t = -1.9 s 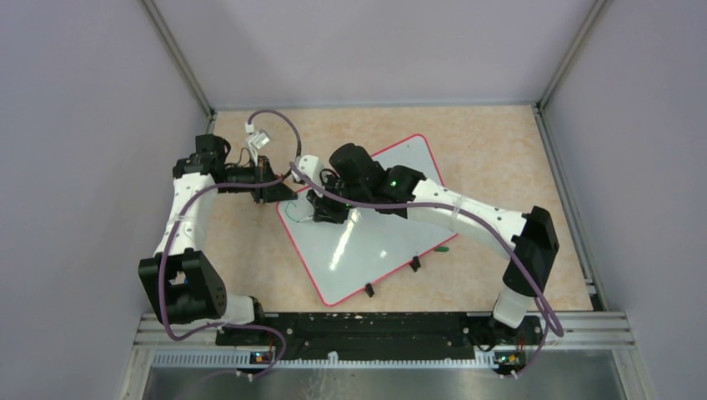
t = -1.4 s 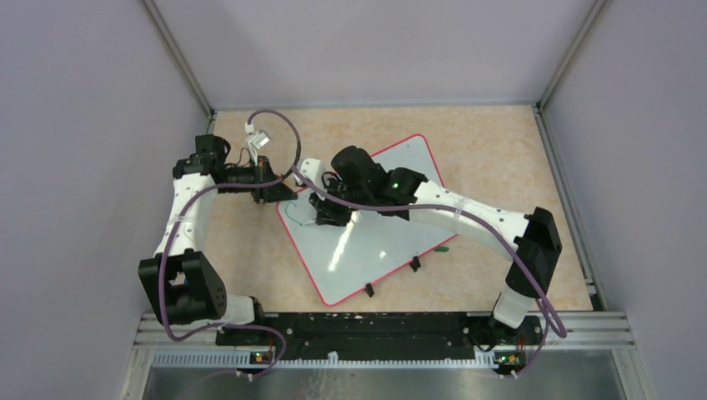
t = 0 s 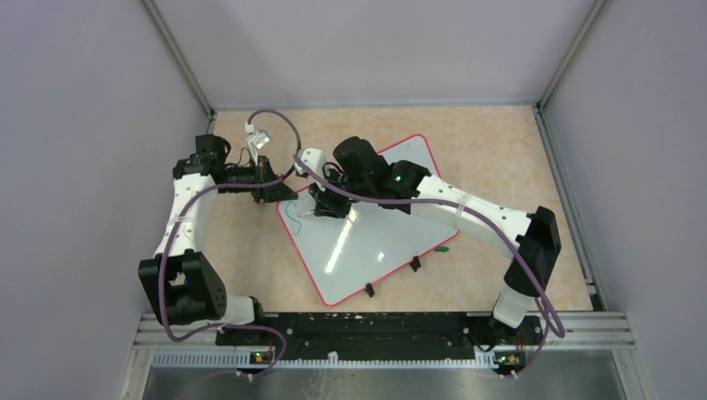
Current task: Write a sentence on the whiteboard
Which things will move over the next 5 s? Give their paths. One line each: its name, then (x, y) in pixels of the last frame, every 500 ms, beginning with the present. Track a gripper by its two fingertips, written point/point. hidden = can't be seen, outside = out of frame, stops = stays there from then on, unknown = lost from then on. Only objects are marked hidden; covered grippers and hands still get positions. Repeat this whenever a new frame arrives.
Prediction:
white marker with green tip: (318, 212) (323, 208) (327, 207) (327, 205) (325, 204) (325, 212) (328, 217) (331, 213) stops
robot's right gripper: (315, 212)/(316, 211) (323, 206)/(323, 205) (325, 206)/(326, 205) (324, 202)/(324, 201) (322, 201)/(323, 200) (321, 205)/(322, 204) (326, 217)/(326, 216) (328, 216)/(328, 215) (331, 208)/(332, 207) stops

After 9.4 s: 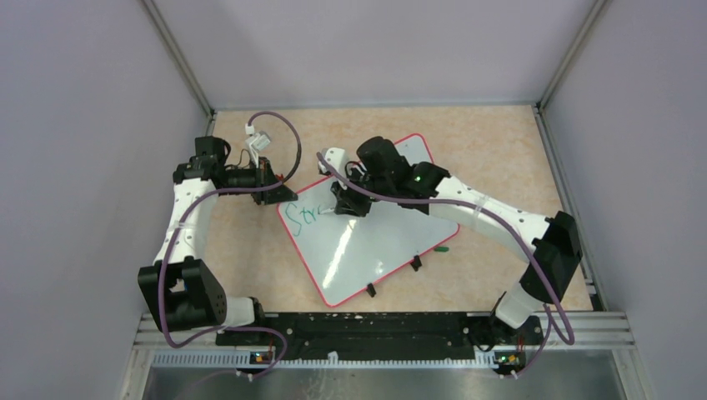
white marker with green tip: (338, 210) (341, 211) (343, 208) (341, 201) (340, 202) (342, 203) (346, 202) (350, 201) (350, 200) (347, 198) (345, 197)
robot's right gripper: (336, 209)/(337, 208) (341, 212)/(341, 211) (342, 206)/(343, 205) (340, 199)/(340, 198) (337, 202)/(337, 201) (341, 196)/(341, 195) (345, 200)/(345, 199) (348, 203)/(348, 202) (348, 199)/(348, 198) (344, 195)/(344, 194) (342, 195)/(343, 194)

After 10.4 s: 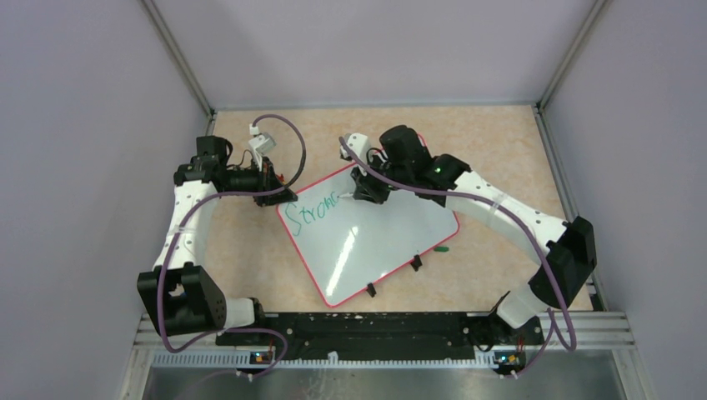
robot's right gripper: (355, 194)/(356, 193) (354, 190)/(355, 189) (356, 196)/(356, 195) (356, 210)/(356, 209) (354, 203)/(354, 201) (360, 195)/(360, 194) (362, 192)/(363, 191) (363, 182)/(363, 181) (359, 184)/(359, 183) (358, 192)/(358, 191) (364, 199)/(365, 198)

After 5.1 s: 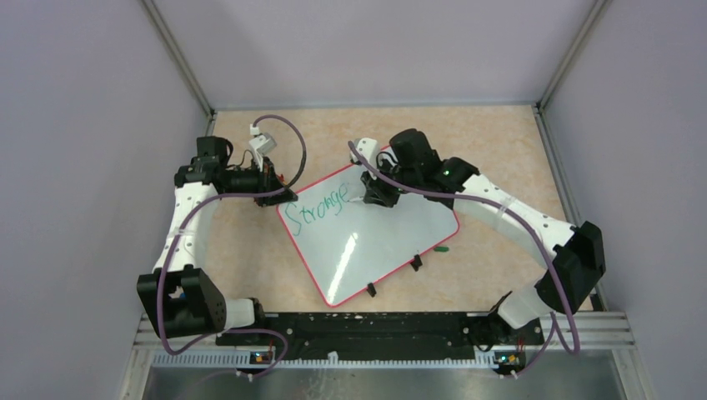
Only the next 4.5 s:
white marker with green tip: (368, 199) (368, 194) (368, 189) (369, 187) (373, 194) (372, 192) (372, 189) (373, 187) (376, 188) (383, 187)
robot's left gripper: (296, 195)/(297, 196) (297, 195)/(298, 196) (297, 195)/(298, 196) (297, 195)/(298, 196) (297, 195)/(298, 196) (297, 196)/(297, 197) (296, 195)/(297, 197) (296, 193)/(300, 198) (321, 182)/(325, 190) (336, 187)/(338, 191)
robot's right gripper: (365, 198)/(366, 197) (367, 187)/(368, 186) (365, 185)/(366, 184) (366, 185)/(367, 184) (372, 196)/(373, 195) (371, 195)/(371, 194) (371, 185)/(372, 184) (370, 186)/(370, 185) (372, 190)/(372, 189) (384, 185)/(384, 184)

